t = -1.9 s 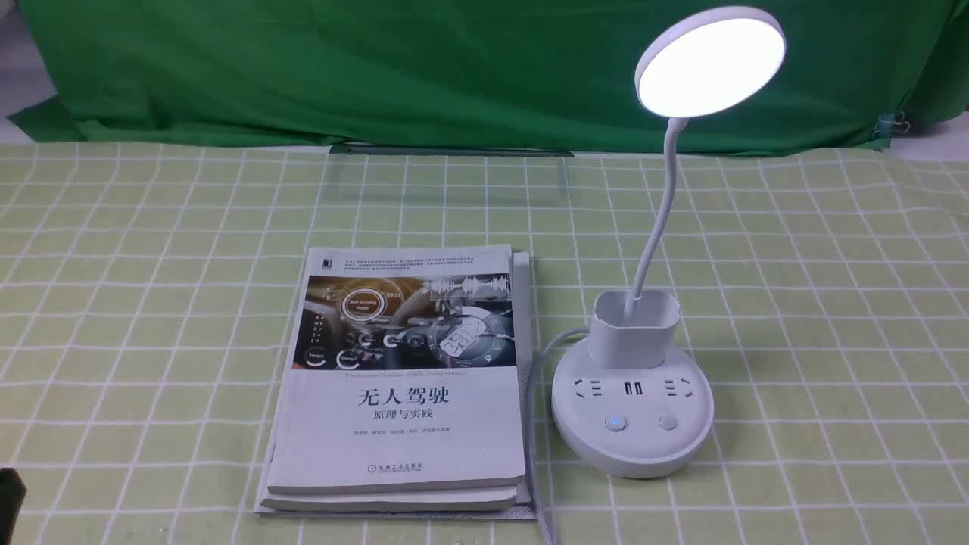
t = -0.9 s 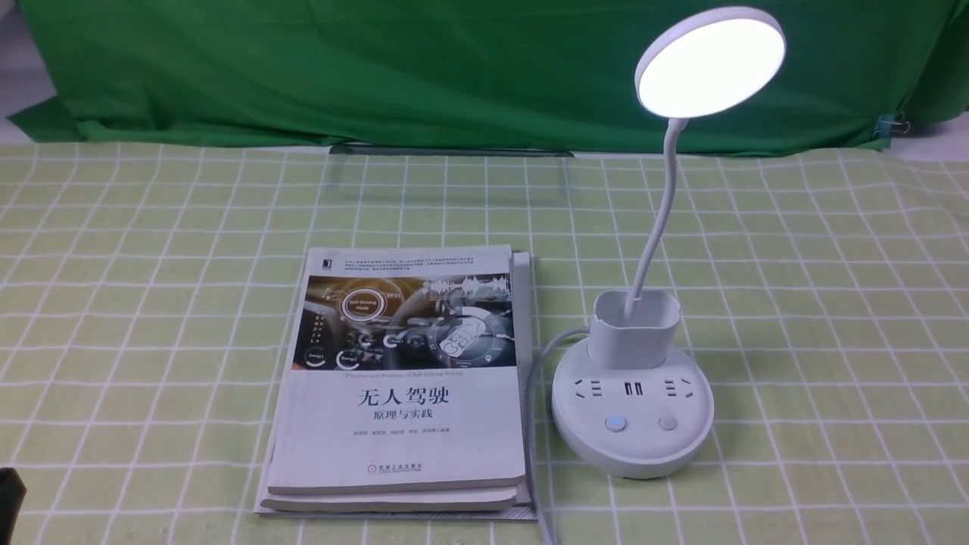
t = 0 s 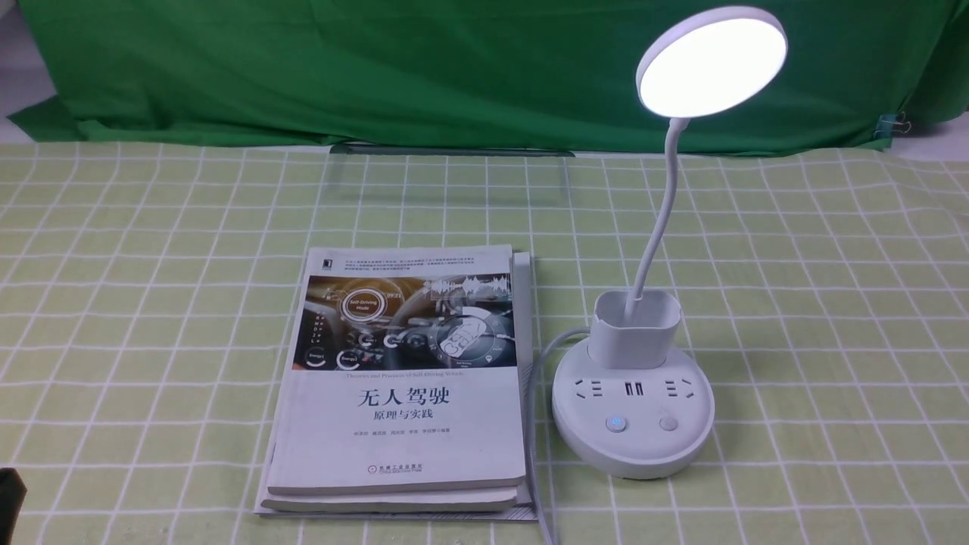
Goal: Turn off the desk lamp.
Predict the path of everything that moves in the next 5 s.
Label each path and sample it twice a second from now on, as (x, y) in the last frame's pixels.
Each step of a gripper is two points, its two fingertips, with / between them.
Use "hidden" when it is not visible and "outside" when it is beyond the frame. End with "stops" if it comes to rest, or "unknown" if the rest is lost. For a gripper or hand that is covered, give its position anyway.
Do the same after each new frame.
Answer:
robot's right gripper: outside outside (757, 417)/(775, 413) (662, 413)/(679, 408) (661, 416)/(677, 410) (701, 434)/(716, 429) (687, 422)/(698, 418) (683, 427)/(706, 418) (691, 426)/(700, 423) (692, 424)/(695, 422) (676, 411)/(679, 410)

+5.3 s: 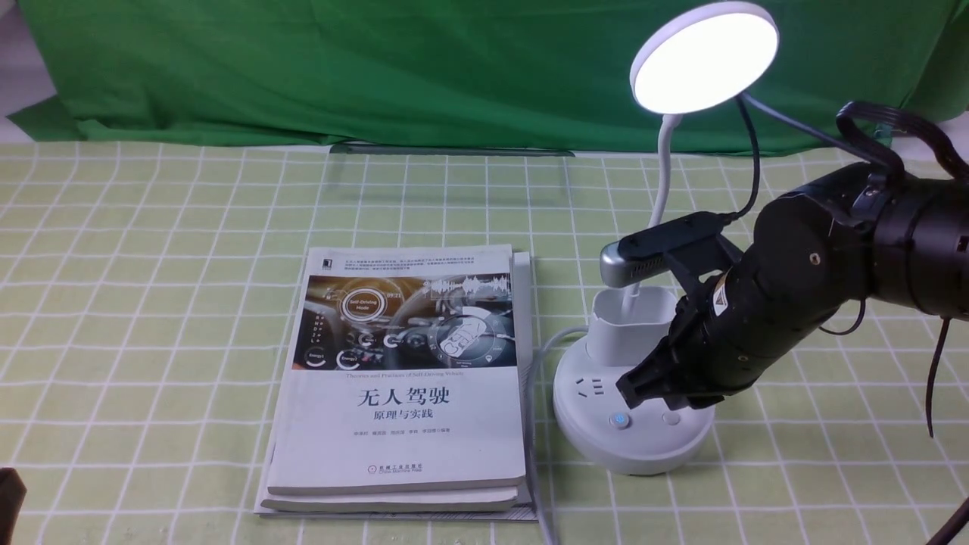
robot's right gripper: (669, 402)/(672, 401) (668, 411)/(672, 410) (671, 405)/(674, 404) (669, 414)/(672, 412) (677, 399)/(680, 398) (673, 414)/(676, 413) (677, 389)/(680, 388) (696, 407)/(700, 406) (824, 436)/(828, 435) (889, 346)/(893, 344) outside

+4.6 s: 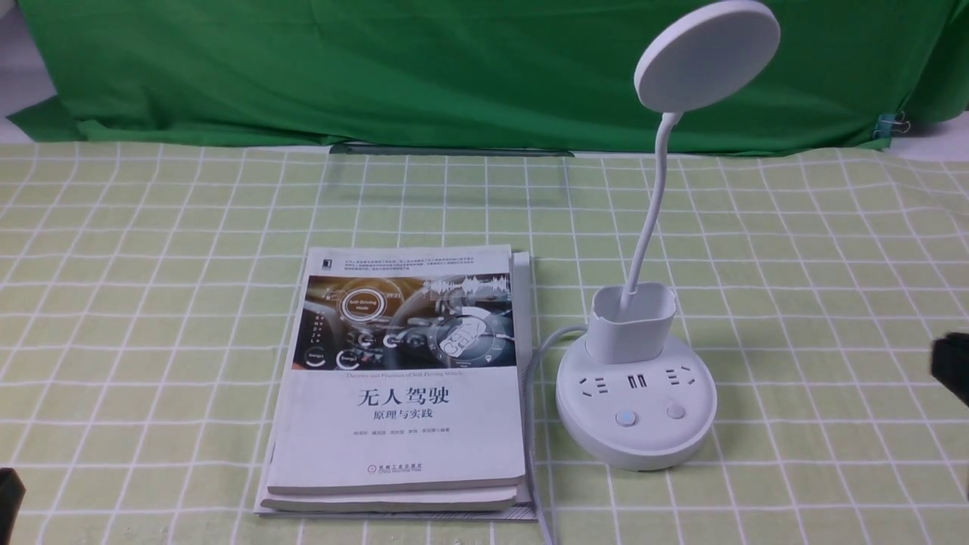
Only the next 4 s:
robot's right gripper: (951, 367)/(956, 366) outside outside outside outside outside outside stops

